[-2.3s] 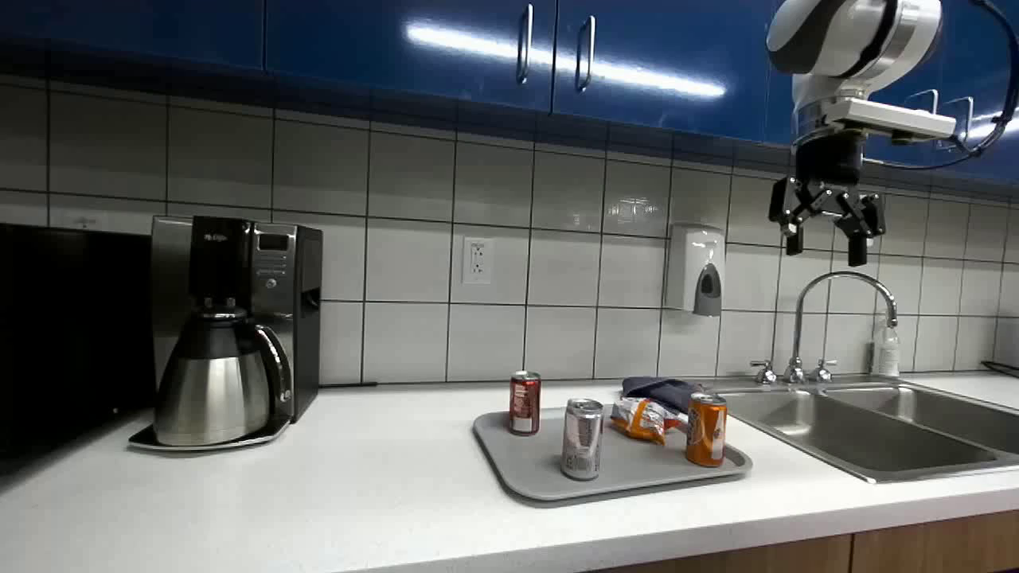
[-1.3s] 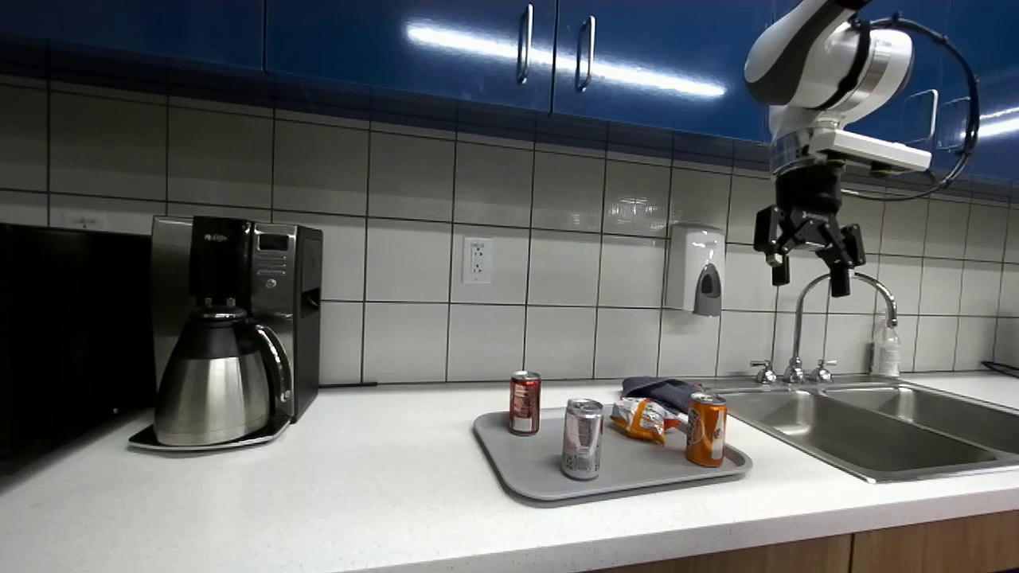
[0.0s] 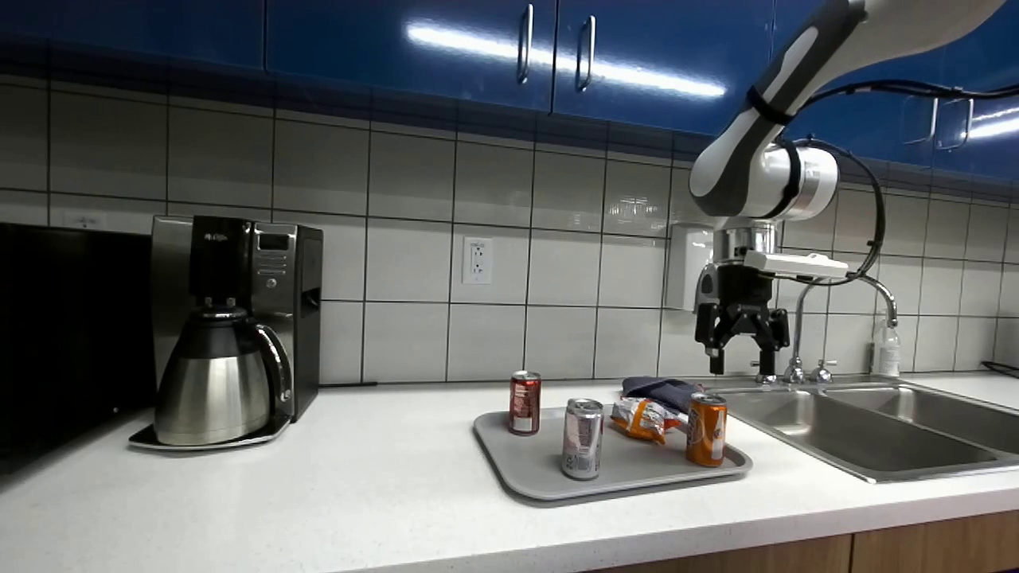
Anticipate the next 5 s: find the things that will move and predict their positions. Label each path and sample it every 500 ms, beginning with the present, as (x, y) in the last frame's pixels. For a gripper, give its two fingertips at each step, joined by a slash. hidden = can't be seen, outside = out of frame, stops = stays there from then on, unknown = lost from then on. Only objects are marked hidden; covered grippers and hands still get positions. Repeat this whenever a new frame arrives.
orange soda can: (705, 430) (705, 430) (705, 430) (705, 430) (705, 430) (705, 430) (706, 429) (712, 421) (720, 410) (758, 395) (773, 407)
gripper: (765, 375)/(721, 375) (750, 379)/(709, 380) (731, 389)/(692, 392) (718, 404)/(680, 408) (719, 408)/(681, 413) (724, 418)/(686, 423) (727, 420)/(689, 426) (722, 426)/(697, 431) (736, 405)/(711, 408) (777, 389)/(751, 392) (793, 404)/(767, 406)

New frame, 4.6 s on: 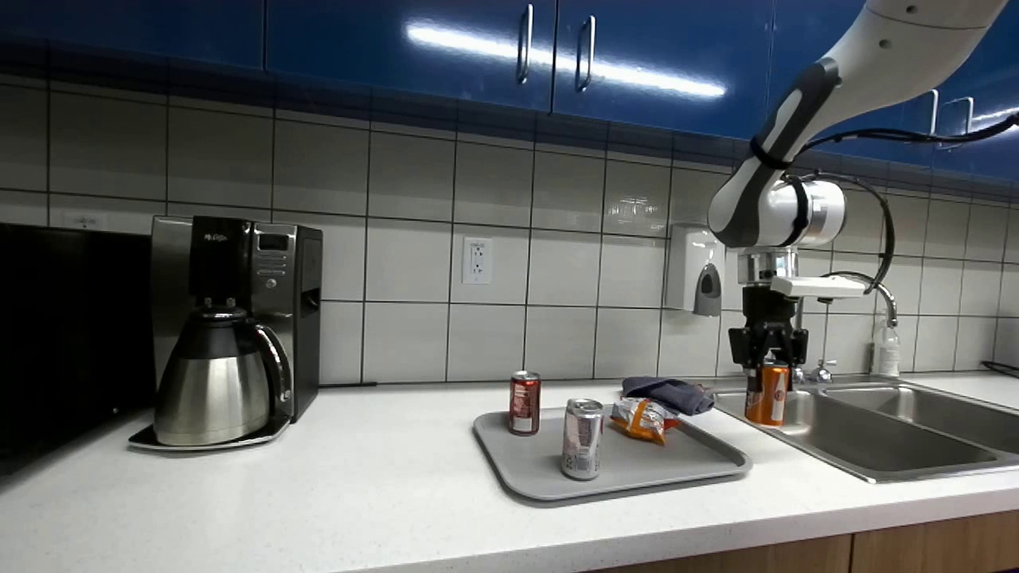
orange soda can: (766, 393) (775, 411) (779, 424) stops
gripper: (784, 390)/(758, 392) (793, 409)/(768, 411) (797, 422)/(771, 424) (804, 417)/(772, 422) (806, 412)/(769, 418) (803, 394)/(767, 399) (789, 368)/(754, 373) (747, 361)/(713, 365) (707, 358)/(673, 361) (667, 359)/(632, 363) (635, 365)/(599, 371)

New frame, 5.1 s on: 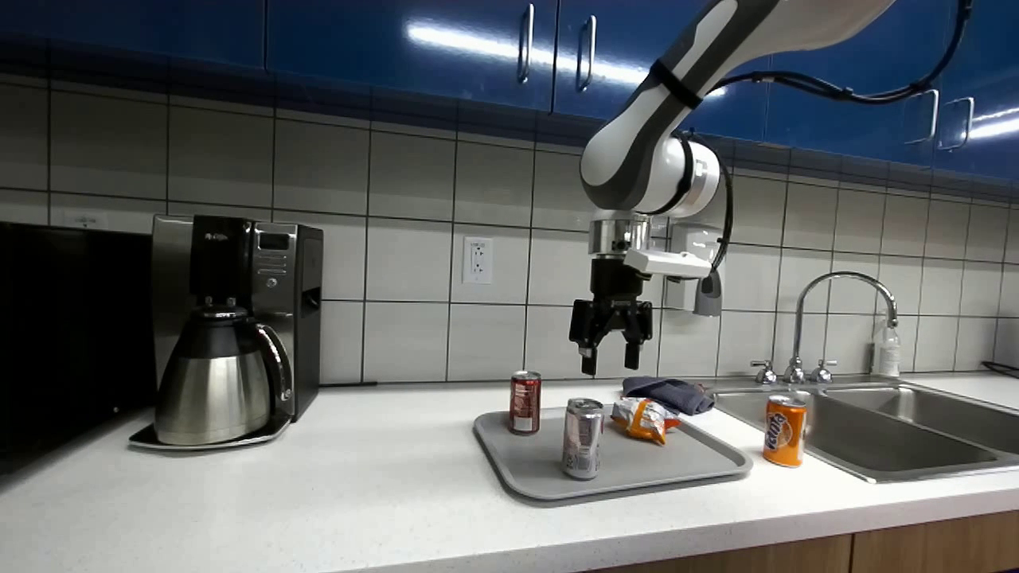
gripper: (629, 368)/(592, 374) (614, 378)/(577, 386) (612, 389)/(574, 397) (610, 402)/(573, 413) (607, 413)/(570, 425) (607, 422)/(570, 437) (613, 436)/(575, 452) (599, 416)/(562, 429) stops

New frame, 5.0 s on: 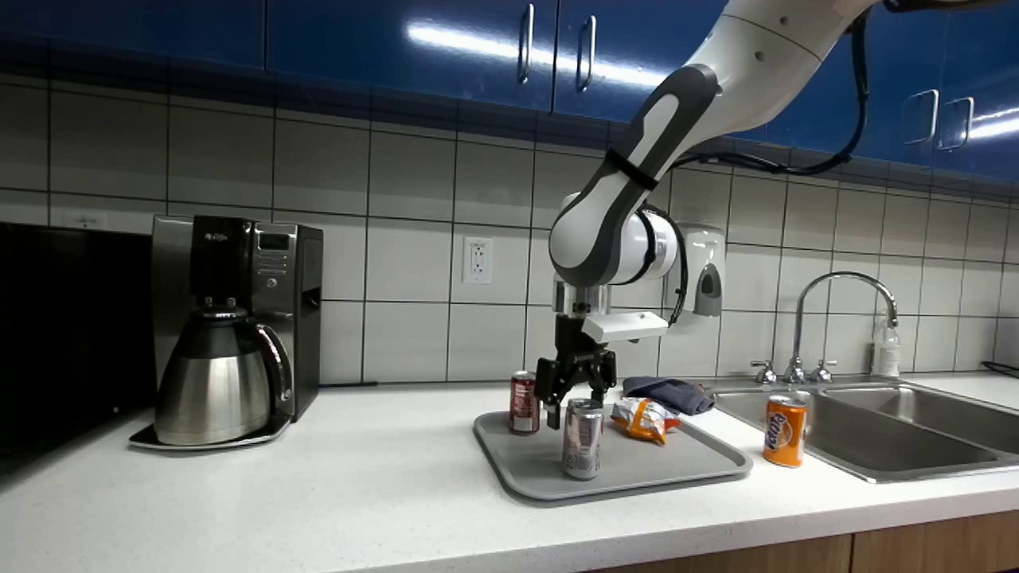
silver soda can: (583, 439) (583, 439) (583, 439) (583, 439) (579, 438) (563, 430) (543, 411) (514, 409) (483, 418) (471, 426) (467, 432)
gripper: (593, 415)/(556, 427) (595, 417)/(557, 430) (597, 421)/(560, 435) (594, 429)/(566, 439) (588, 429)/(565, 440) (572, 420)/(548, 430) (555, 401)/(531, 410) (521, 396)/(496, 405) (490, 406)/(465, 416) (480, 415)/(455, 426) (477, 420)/(452, 432)

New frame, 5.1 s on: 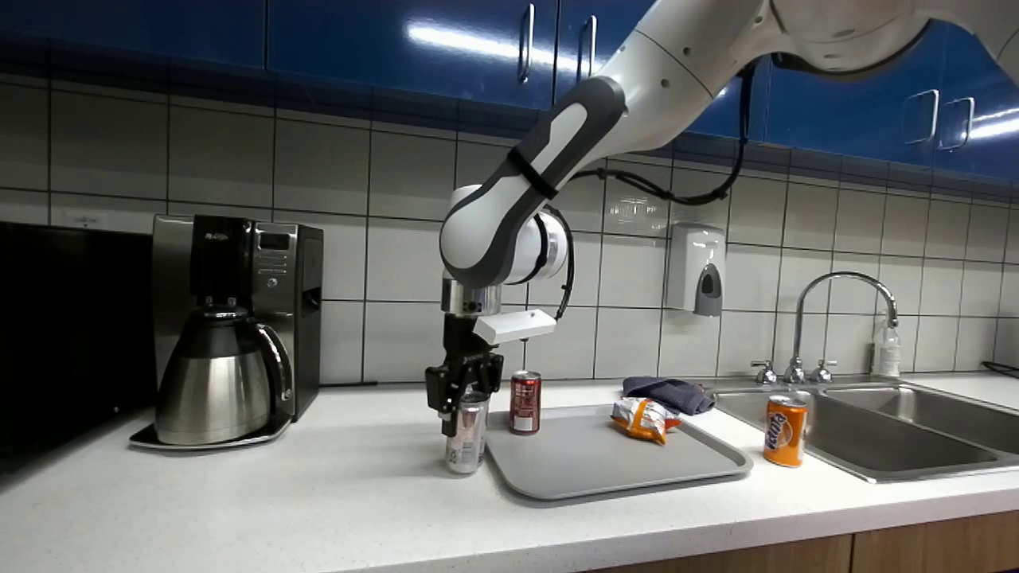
gripper: (476, 422)/(451, 434) (482, 414)/(446, 431) (479, 402)/(442, 419) (479, 369)/(443, 383) (501, 351)/(466, 362) (524, 353)/(488, 363) (542, 358)/(501, 366) (549, 362)/(506, 368) (552, 366)/(510, 373) (554, 368)/(513, 376) (551, 379)/(509, 387)

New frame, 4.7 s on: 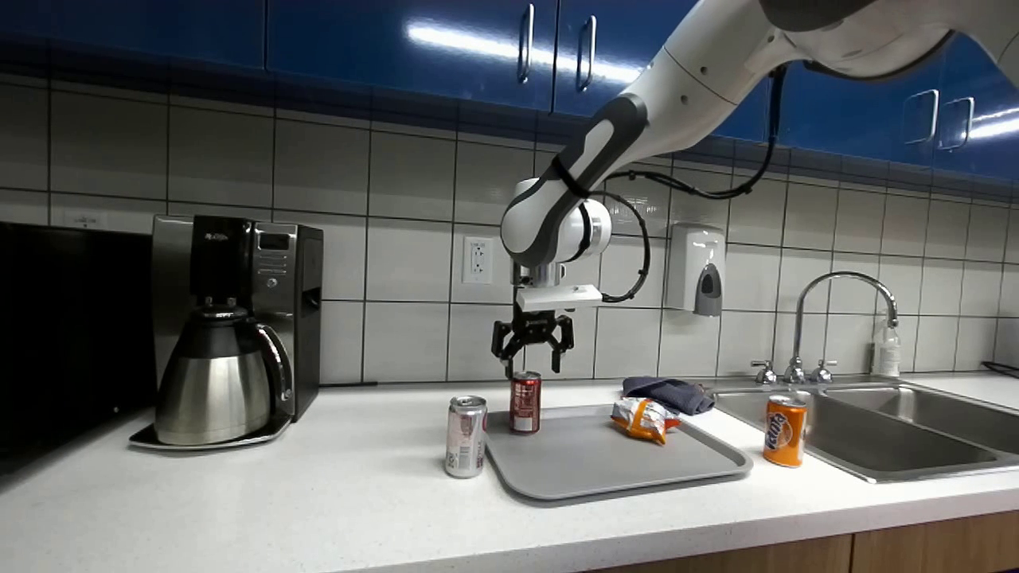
red soda can: (524, 403) (524, 403) (524, 403) (524, 403) (524, 403) (524, 403) (525, 403) (528, 401) (529, 401) (531, 395) (537, 379)
gripper: (553, 371)/(512, 378) (550, 383)/(509, 392) (548, 390)/(507, 399) (549, 397)/(508, 406) (549, 397)/(508, 406) (549, 397)/(508, 406) (552, 397)/(511, 406) (549, 398)/(513, 407) (544, 401)/(516, 407) (546, 395)/(518, 401) (553, 375)/(526, 380)

